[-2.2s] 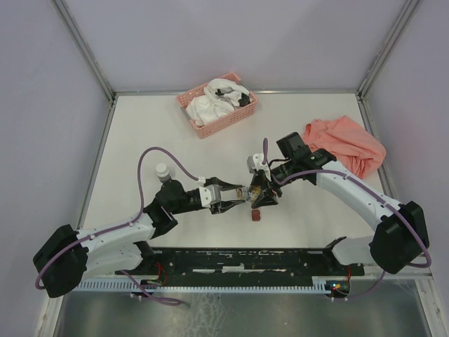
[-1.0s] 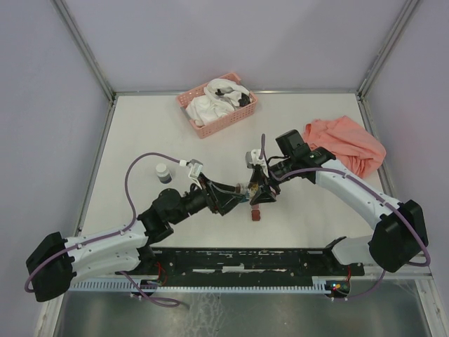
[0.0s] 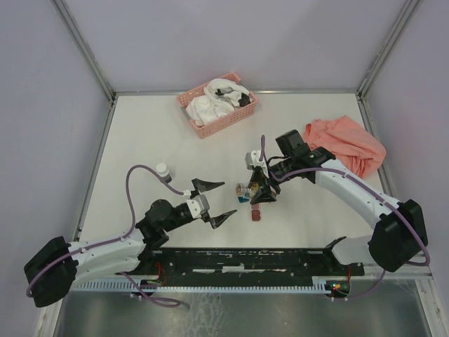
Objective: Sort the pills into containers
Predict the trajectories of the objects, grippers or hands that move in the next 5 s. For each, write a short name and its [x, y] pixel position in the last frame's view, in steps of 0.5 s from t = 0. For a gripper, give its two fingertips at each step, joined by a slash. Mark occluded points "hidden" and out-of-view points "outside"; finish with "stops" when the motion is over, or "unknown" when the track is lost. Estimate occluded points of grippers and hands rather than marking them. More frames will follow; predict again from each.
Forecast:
robot's left gripper: [225, 184]/[236, 208] [236, 181]/[243, 207] [242, 183]/[247, 203] [242, 186]/[245, 198] [244, 191]/[247, 201] [242, 193]/[247, 198] [222, 188]/[233, 211] [233, 183]/[240, 211] [236, 182]/[241, 210] [240, 183]/[244, 206] [241, 185]/[244, 203]

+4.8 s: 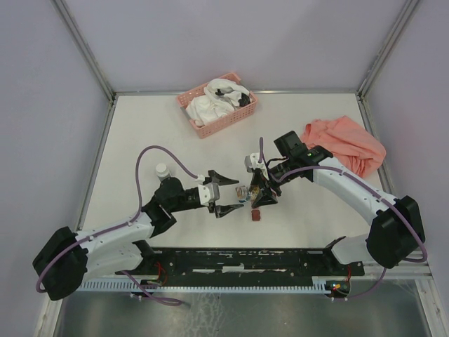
small round bottle cap: [239, 192] [240, 192] [240, 191] [244, 185] [241, 182] [241, 183] [240, 184] [240, 186] [240, 186] [241, 184] [241, 181]
robot's left gripper: [240, 183]/[244, 204] [242, 186]/[244, 202] [244, 190]/[245, 199] [244, 186]/[249, 188] [240, 185]/[254, 191] [229, 181]/[244, 193] [225, 183]/[236, 207] [235, 178]/[242, 201] [242, 182]/[245, 194] [242, 181]/[245, 191] [239, 181]/[245, 182]

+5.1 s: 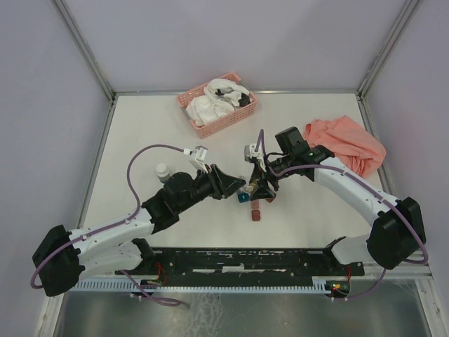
small round bottle cap: [241, 181] [241, 181] [240, 180] [240, 183] [239, 185] [239, 185] [237, 182] [233, 178] [228, 175] hidden hidden
robot's left gripper: [239, 181]/[245, 181] [239, 182]/[248, 182] [230, 188]/[243, 195] [221, 179]/[233, 202] [238, 175]/[242, 198] [242, 181]/[243, 191] [236, 180]/[239, 186] [233, 179]/[237, 178] [203, 178]/[211, 176] [187, 175]/[196, 173] [182, 170]/[202, 168]
robot's right gripper: [249, 197]/[248, 185] [249, 197]/[248, 185] [248, 196]/[247, 184] [249, 198]/[247, 185] [250, 200]/[247, 187] [250, 201]/[247, 188] [246, 198]/[244, 185] [247, 195]/[246, 182] [248, 194]/[247, 181] [249, 191]/[249, 178] [251, 190]/[250, 176]

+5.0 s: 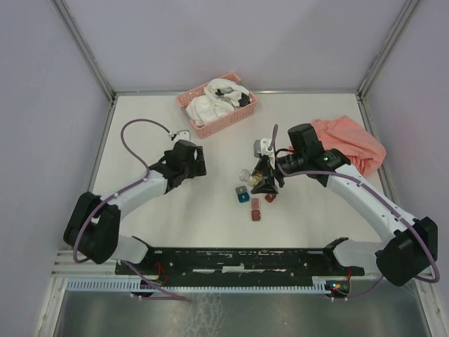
clear pill bottle: [252, 178] [258, 171] [260, 169] [260, 169] [260, 170] [260, 171] [265, 167] [268, 164] [272, 142] [292, 123] [302, 128]
robot's left gripper: [182, 170]/[202, 167] [167, 166]/[190, 169] [146, 168]/[169, 167] [144, 168]/[167, 166] [141, 160]/[163, 157] [141, 161]/[163, 158] [141, 161]/[163, 158] [141, 161]/[163, 158] [139, 161]/[161, 158] [138, 153]/[161, 150] [155, 151]/[174, 149]
robot's right gripper: [251, 190]/[250, 176] [256, 183]/[255, 169] [256, 182]/[256, 168] [256, 182]/[255, 168] [255, 183]/[255, 169] [256, 184]/[255, 170] [261, 179]/[261, 165] [262, 177]/[263, 163] [258, 154]/[261, 140] [277, 135]/[279, 122] [282, 141]/[284, 124]

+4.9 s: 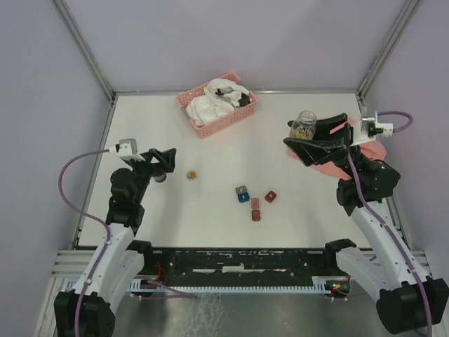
clear pill bottle: [303, 128] [294, 134] [281, 157] [275, 189] [273, 202] [272, 203] [271, 204] [270, 204] stops
robot's left gripper: [154, 151]/[173, 149] [164, 147]/[178, 152] [188, 158]/[199, 166] [189, 161]/[202, 170] [193, 155]/[209, 163] [186, 152]/[204, 159] [180, 150]/[199, 155] stops
robot's right gripper: [284, 136]/[288, 121] [279, 145]/[284, 130] [268, 167]/[271, 153] [269, 208]/[267, 193] [274, 215]/[270, 202] [275, 218]/[271, 205] stops

